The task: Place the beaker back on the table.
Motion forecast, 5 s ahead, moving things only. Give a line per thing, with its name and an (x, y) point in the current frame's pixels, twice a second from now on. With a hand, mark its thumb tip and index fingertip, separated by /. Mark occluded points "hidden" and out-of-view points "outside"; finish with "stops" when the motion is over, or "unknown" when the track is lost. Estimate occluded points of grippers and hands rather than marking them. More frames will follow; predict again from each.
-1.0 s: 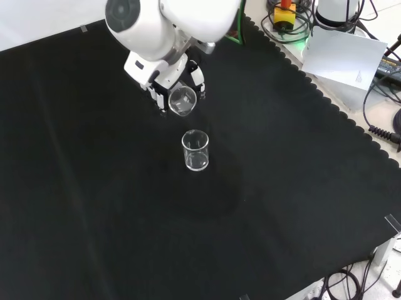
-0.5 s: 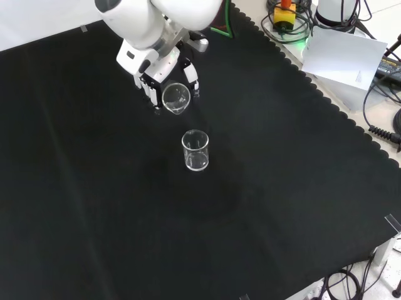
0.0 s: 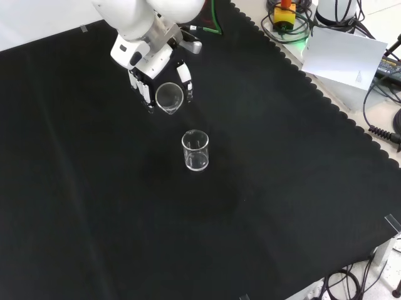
clear glass beaker with spout: (169, 98) (166, 100) (165, 107) (163, 113) (164, 117) (163, 119) (161, 121) stops
white five-fingered robot hand: (189, 99)/(152, 111) (186, 103)/(148, 113) (184, 108)/(148, 119) (183, 113)/(148, 125) (183, 117)/(149, 128) (182, 119)/(149, 130) (180, 121)/(146, 131) (179, 122)/(146, 132) (179, 122)/(147, 132) (179, 122)/(146, 131) (177, 121)/(145, 129)

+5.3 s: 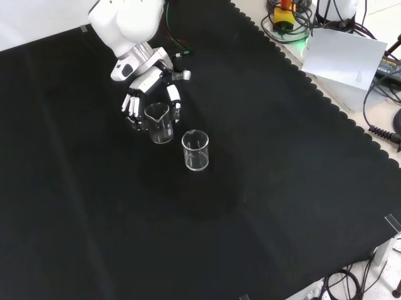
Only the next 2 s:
white five-fingered robot hand: (175, 121)/(143, 128) (173, 118)/(143, 125) (175, 119)/(143, 127) (175, 116)/(139, 123) (175, 104)/(131, 108)

